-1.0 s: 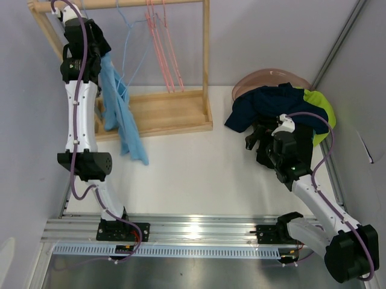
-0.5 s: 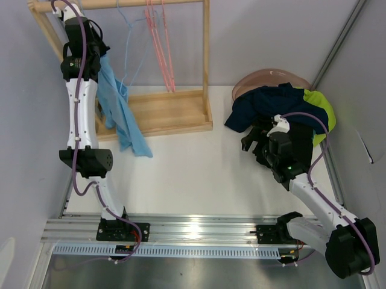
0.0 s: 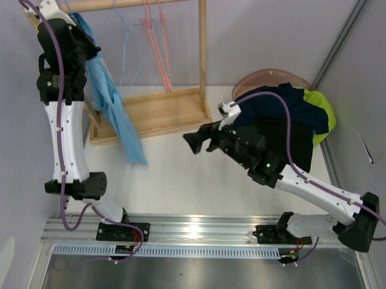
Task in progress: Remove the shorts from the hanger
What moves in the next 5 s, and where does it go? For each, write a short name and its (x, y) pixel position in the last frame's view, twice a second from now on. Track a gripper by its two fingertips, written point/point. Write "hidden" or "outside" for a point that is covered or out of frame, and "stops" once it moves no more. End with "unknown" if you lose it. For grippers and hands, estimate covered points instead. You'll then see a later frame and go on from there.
light blue shorts: (112, 98) (113, 104) (115, 106) (125, 121) (136, 118) (183, 96) (280, 97) (270, 115) (267, 121) stops
light blue wire hanger: (89, 55) (89, 55) (88, 54) (92, 71) (94, 94) (92, 121) (93, 110) (93, 75) (95, 50) (101, 43) (101, 46)
robot's left gripper: (91, 38)/(91, 38) (92, 46)/(92, 46) (94, 51)/(94, 51) (97, 58)/(97, 58) (114, 88)/(114, 88) (96, 108)/(96, 108) (96, 99)/(96, 99) (99, 64)/(99, 64) (99, 31)/(99, 31) (104, 31)/(104, 31) (109, 45)/(109, 45)
robot's right gripper: (185, 134)/(204, 125) (111, 140)/(132, 126) (125, 142)/(125, 142) (155, 180)/(155, 180) (148, 140)/(148, 140) (210, 39)/(210, 39) (332, 9)/(332, 9) (286, 79)/(305, 89) (260, 110)/(279, 118) (250, 116)/(269, 123) (245, 120)/(265, 125)

